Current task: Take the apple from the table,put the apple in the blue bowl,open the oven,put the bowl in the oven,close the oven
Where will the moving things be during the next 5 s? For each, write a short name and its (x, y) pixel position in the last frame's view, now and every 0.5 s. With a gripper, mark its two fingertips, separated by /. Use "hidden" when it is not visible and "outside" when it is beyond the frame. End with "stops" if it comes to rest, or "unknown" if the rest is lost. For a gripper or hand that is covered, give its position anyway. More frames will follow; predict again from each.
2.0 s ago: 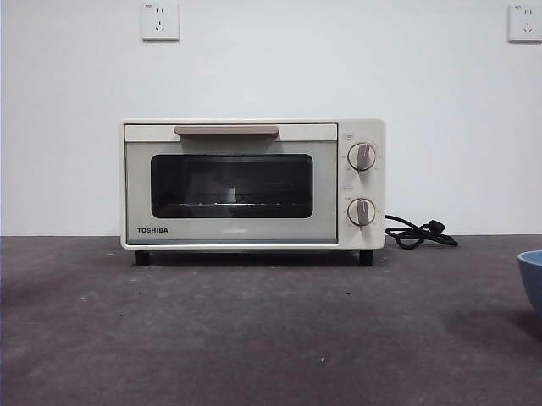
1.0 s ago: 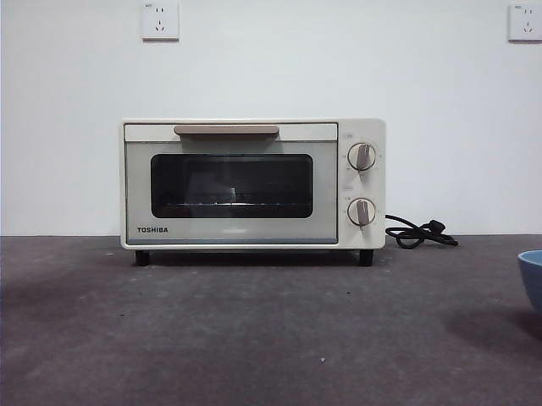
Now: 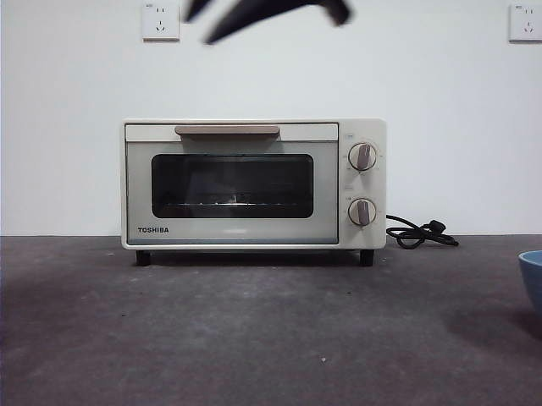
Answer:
red apple: hidden hidden hidden hidden hidden hidden (157, 36) (324, 20) (534, 36) hidden hidden
right gripper: (186, 21)/(207, 43) (34, 59)/(116, 105) (0, 136)/(11, 178) (0, 214)/(0, 236) (0, 292)/(0, 304) (0, 261)/(0, 267) (58, 131)/(117, 133) (273, 39)/(343, 38) (495, 96)/(540, 99) (540, 255)/(540, 259) (537, 296)/(540, 305)

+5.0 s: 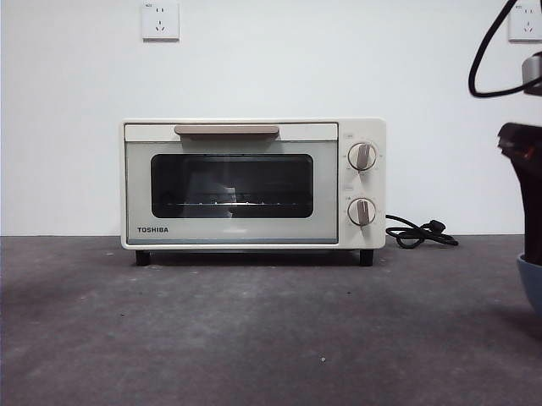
oven door with glass window: (231, 184) (231, 184) (231, 184) (231, 184) (231, 184) (231, 184) (230, 184) (229, 185) (227, 187) (221, 209) (218, 219)
left gripper: outside outside outside (130, 89)/(134, 85) (181, 98)/(185, 94) (212, 125)/(216, 122) (212, 126)/(217, 123) (210, 133)/(215, 128) (207, 142)/(212, 137) (191, 201)/(196, 195) (195, 227)/(200, 221)
right gripper: (537, 296)/(540, 304) (529, 301)/(540, 309) (518, 141)/(540, 151) outside outside outside outside outside outside outside outside

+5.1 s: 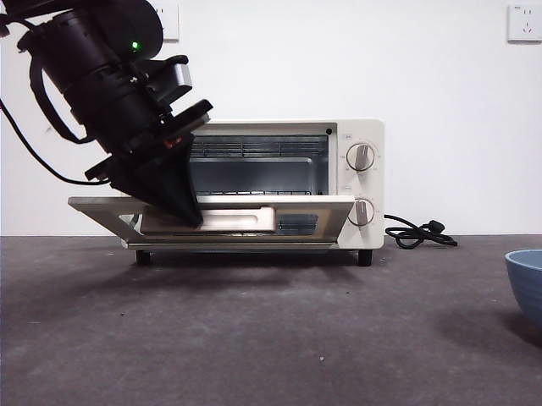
red apple: hidden hidden hidden hidden hidden hidden (539, 239) (382, 164) (258, 157) (257, 171) (262, 169)
blue bowl: (529, 283) (529, 283) (529, 283) (529, 283) (529, 283) (529, 283) (522, 268) (376, 179) (257, 167) (255, 180) (260, 179)
oven door with glass window: (218, 219) (216, 253) stops
left gripper: (196, 227)/(202, 222) (183, 255)/(190, 249) (162, 157)/(170, 152) (119, 102)/(129, 95) (103, 96)/(114, 89) (97, 100)/(109, 92) (81, 101)/(93, 93) (37, 40)/(50, 31) (16, 25)/(30, 16) (16, 25)/(30, 16) (6, 28)/(21, 20)
right gripper: outside outside outside outside outside outside outside (391, 164)/(394, 169) (298, 172)/(302, 177) (293, 185)/(296, 190) (294, 184)/(298, 189)

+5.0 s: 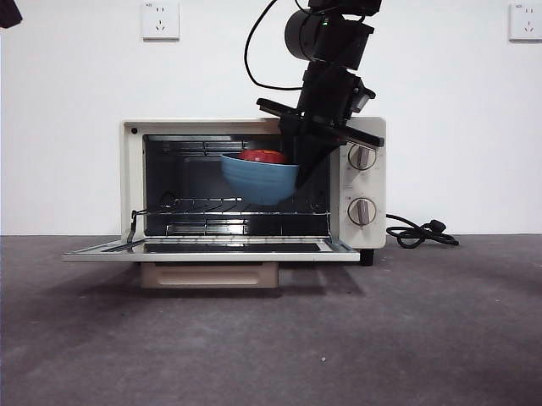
oven door with glass window: (216, 253) (216, 253) (216, 253) (216, 253) (216, 253) (216, 253) (216, 253) (216, 252) (216, 250) (223, 197) (231, 184)
left gripper: (6, 28)/(21, 19) (1, 30)/(12, 22) (0, 32)/(3, 24) (32, 62)/(42, 55) (70, 155)/(78, 149) (63, 240)/(71, 234) (52, 279)/(60, 274) (60, 287)/(67, 281) (66, 271)/(72, 264) (109, 195)/(111, 191) (130, 118)/(133, 115)
right gripper: (294, 184)/(297, 189) (291, 183)/(312, 193) (296, 154)/(324, 164) (286, 55)/(316, 66) outside outside outside outside outside outside outside

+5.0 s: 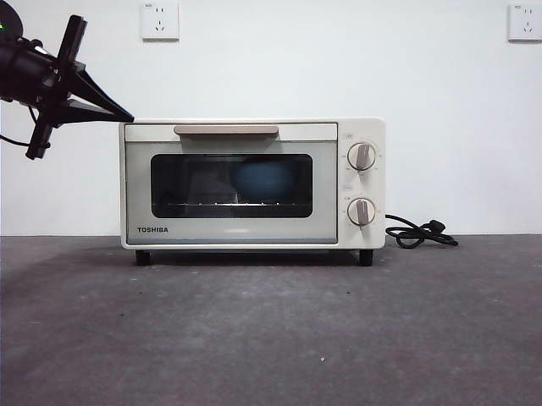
left gripper: (130, 122)/(134, 118) (117, 52)/(119, 49) outside outside outside outside outside outside outside outside outside

